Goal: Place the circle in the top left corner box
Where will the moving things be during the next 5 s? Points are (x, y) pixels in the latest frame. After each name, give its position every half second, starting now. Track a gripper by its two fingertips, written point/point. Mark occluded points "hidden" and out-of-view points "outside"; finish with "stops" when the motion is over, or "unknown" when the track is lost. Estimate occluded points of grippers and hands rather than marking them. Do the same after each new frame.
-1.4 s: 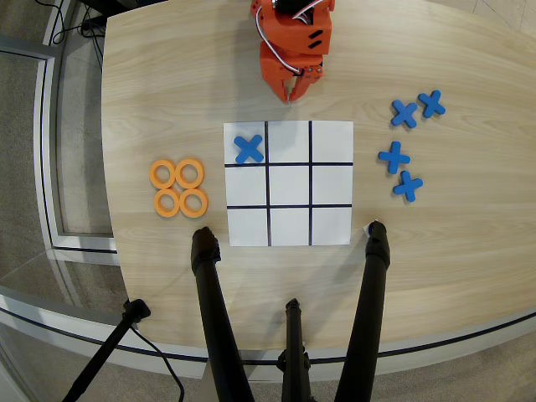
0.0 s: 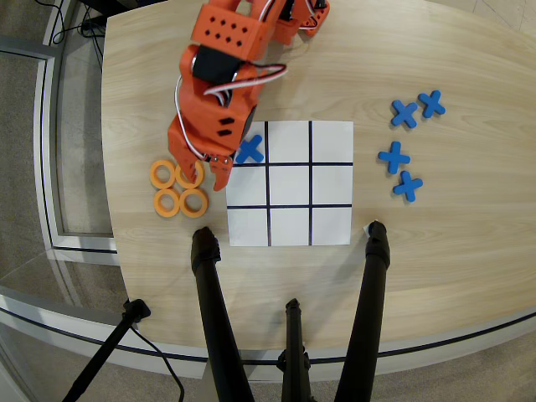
orange ring: (189, 173) (189, 170) (189, 167) (189, 163) hidden hidden hidden hidden (328, 214) (329, 220) (330, 223)
gripper: (198, 183)/(211, 187) (195, 170)/(207, 174) (194, 169)/(206, 173) (198, 154)/(208, 157) (204, 103)/(208, 104) (195, 117)/(198, 118) (315, 167)/(318, 167) (339, 210)/(342, 209) (337, 215)/(339, 215) (338, 223)/(341, 223) (338, 223)/(343, 223)

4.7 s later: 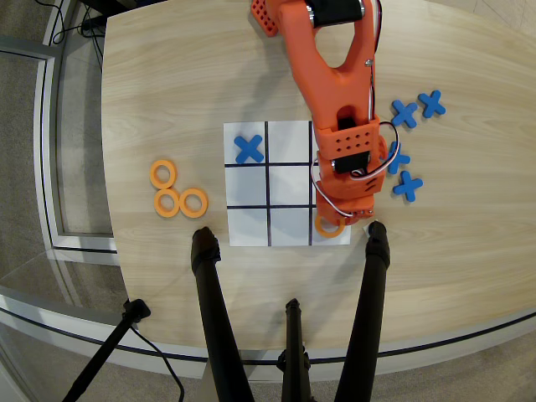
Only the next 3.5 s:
gripper: (338, 223)/(341, 223) (337, 224)/(343, 224) (328, 225)/(337, 225) (302, 122)/(310, 122) (290, 105)/(290, 105) (223, 72)/(223, 72) (209, 18)/(209, 18) (209, 18)/(209, 18)

